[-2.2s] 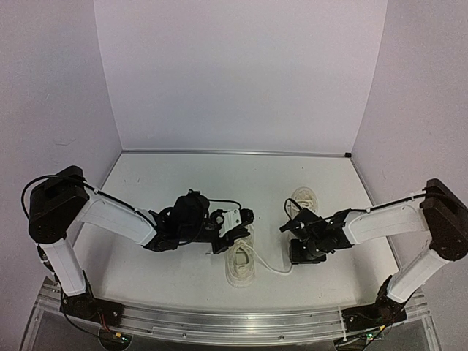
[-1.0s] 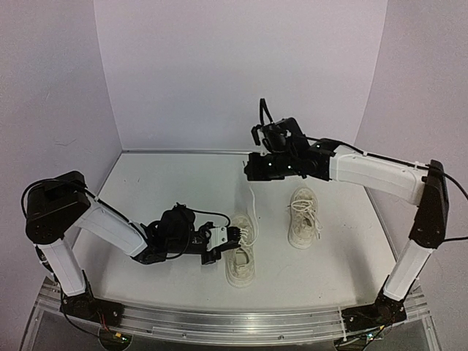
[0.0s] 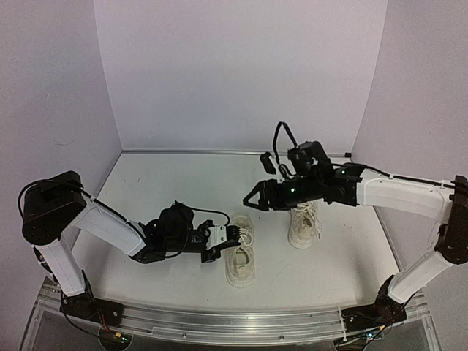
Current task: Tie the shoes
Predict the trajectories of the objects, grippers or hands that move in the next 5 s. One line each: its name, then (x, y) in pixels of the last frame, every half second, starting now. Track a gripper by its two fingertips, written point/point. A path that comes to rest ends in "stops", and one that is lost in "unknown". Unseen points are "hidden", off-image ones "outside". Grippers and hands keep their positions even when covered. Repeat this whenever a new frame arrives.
white shoelace: (243, 237) (241, 238) (241, 238) (241, 238) (236, 239) (230, 240) (229, 240) (229, 239) (230, 235) (236, 243) (240, 245)
left gripper: (241, 243)/(241, 245) (241, 243)/(241, 245) (241, 243)/(241, 245) (241, 243)/(241, 245) (227, 242)/(227, 244) (208, 241)/(208, 243) (206, 239)/(205, 242) (202, 235)/(201, 237) (195, 222)/(194, 225) (228, 283)/(225, 286) (262, 269)/(260, 272)
right gripper: (243, 201)/(244, 204) (237, 230)/(239, 235) (238, 235)/(241, 240) (240, 238)/(241, 241) (240, 239)/(240, 241) (239, 241)/(240, 243) (238, 238)/(238, 240) (236, 234)/(237, 237) (236, 227)/(237, 229) (241, 224)/(242, 226) (242, 223)/(243, 225)

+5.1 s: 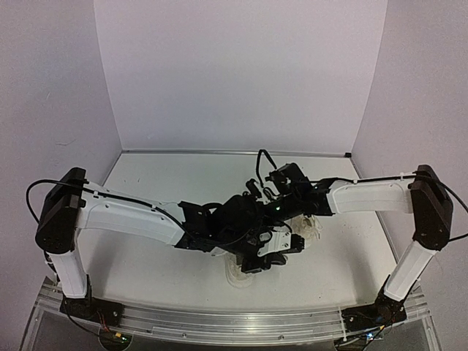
left gripper: (271, 265)/(269, 268) (284, 260)/(282, 263) (248, 246)/(249, 249) (219, 234)/(218, 236) (220, 235)/(219, 238) (232, 232)/(230, 235) (233, 237)/(231, 240) (230, 241)/(228, 244) (227, 241)/(226, 244) stops
right gripper: (243, 222)/(244, 224) (246, 220)/(247, 222) (234, 225)/(235, 227) (218, 231)/(219, 234) (220, 229)/(222, 232) (237, 225)/(239, 228) (240, 231)/(242, 234) (239, 237)/(241, 240) stops

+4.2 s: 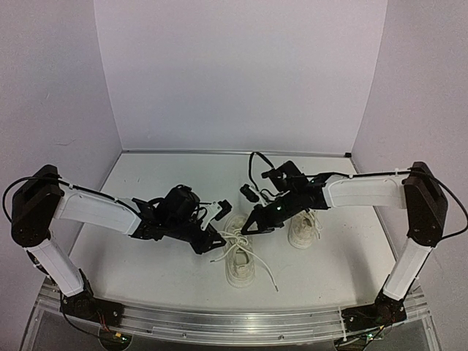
left gripper: (226, 241)/(224, 244) (225, 241)/(224, 244) (225, 241)/(223, 244) (221, 243)/(220, 246) (216, 233)/(219, 241) (218, 230)/(223, 240) (226, 238)/(229, 246) (233, 246)/(234, 251) (234, 247)/(235, 251) (236, 244)/(236, 248) (236, 243)/(237, 246)

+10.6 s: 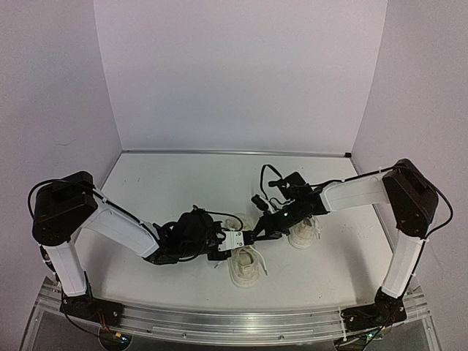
left gripper: (242, 243)/(243, 245) (241, 243)/(242, 246) (241, 244)/(242, 247) (242, 245)/(243, 247) (243, 245)/(244, 247) (243, 244)/(244, 247) (243, 242)/(244, 247) (238, 240)/(240, 247) (227, 234)/(229, 239) (237, 228)/(237, 231) (235, 222)/(235, 224)
right gripper: (250, 238)/(252, 241) (246, 237)/(249, 241) (245, 237)/(247, 241) (244, 236)/(247, 241) (242, 234)/(246, 238) (243, 234)/(246, 238) (244, 235)/(246, 238) (244, 232)/(245, 234) stops

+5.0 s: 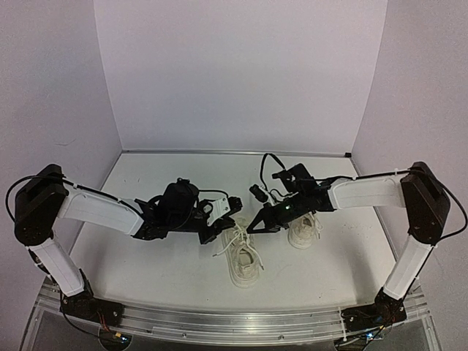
left gripper: (235, 222)/(235, 224) (225, 225)/(225, 228) (219, 227)/(218, 230) (215, 226)/(216, 230) (210, 220)/(216, 231) (212, 238)/(218, 249) (216, 256)/(220, 266) (234, 257)/(232, 260) (247, 242)/(247, 250) (233, 230)/(238, 251) (224, 221)/(227, 240)
right gripper: (246, 230)/(247, 233) (253, 234)/(254, 237) (260, 239)/(261, 241) (265, 243)/(266, 245) (265, 245)/(266, 247) (264, 244)/(265, 246) (263, 243)/(264, 245) (263, 243)/(264, 245) (262, 242)/(263, 245) (261, 241)/(262, 244) (258, 233)/(260, 237)

